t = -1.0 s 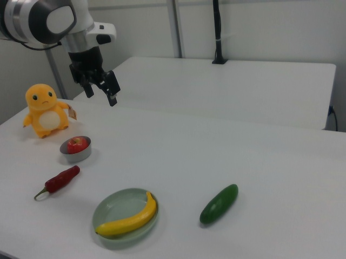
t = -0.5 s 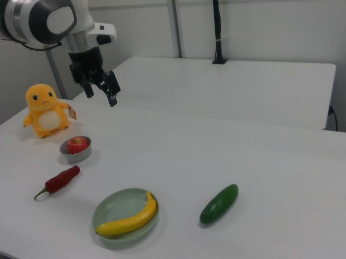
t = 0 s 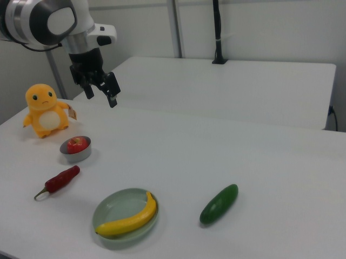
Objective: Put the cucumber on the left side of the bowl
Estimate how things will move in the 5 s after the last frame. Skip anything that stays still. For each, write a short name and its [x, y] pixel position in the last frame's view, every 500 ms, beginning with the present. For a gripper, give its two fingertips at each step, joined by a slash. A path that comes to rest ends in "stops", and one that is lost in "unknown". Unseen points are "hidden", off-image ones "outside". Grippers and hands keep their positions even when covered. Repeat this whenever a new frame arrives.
green cucumber: [219, 205] [219, 205] [219, 205] [219, 205] [219, 205] [219, 205] [219, 205] [219, 205] [220, 204] [223, 202] [189, 177]
gripper: [114, 106]/[93, 98] [109, 111]/[88, 103] [105, 121]/[83, 114] [120, 133]/[98, 127] [154, 141]/[130, 135] [200, 165]/[176, 157] [219, 194]/[195, 185] [231, 212]/[207, 201] [229, 218]/[217, 212] [229, 217]/[217, 211] [218, 185]/[206, 181]

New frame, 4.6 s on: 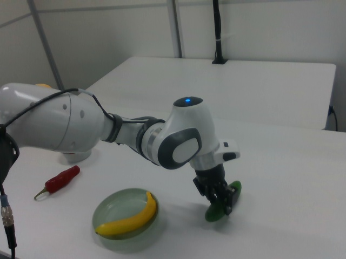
green cucumber: [223, 202] [177, 167] [130, 132] [95, 112] [78, 114] [62, 116] [56, 123] [54, 130] [53, 137] [55, 139] [57, 141]
gripper: [230, 213]/[218, 208] [206, 172]/[194, 169] [145, 128]/[134, 125] [90, 117]/[80, 114] [69, 114]/[59, 111] [62, 123]/[53, 119] [64, 131]/[55, 127] [67, 133]/[55, 127] [71, 131]/[56, 124] [76, 119]/[59, 111] [80, 106]/[64, 98]

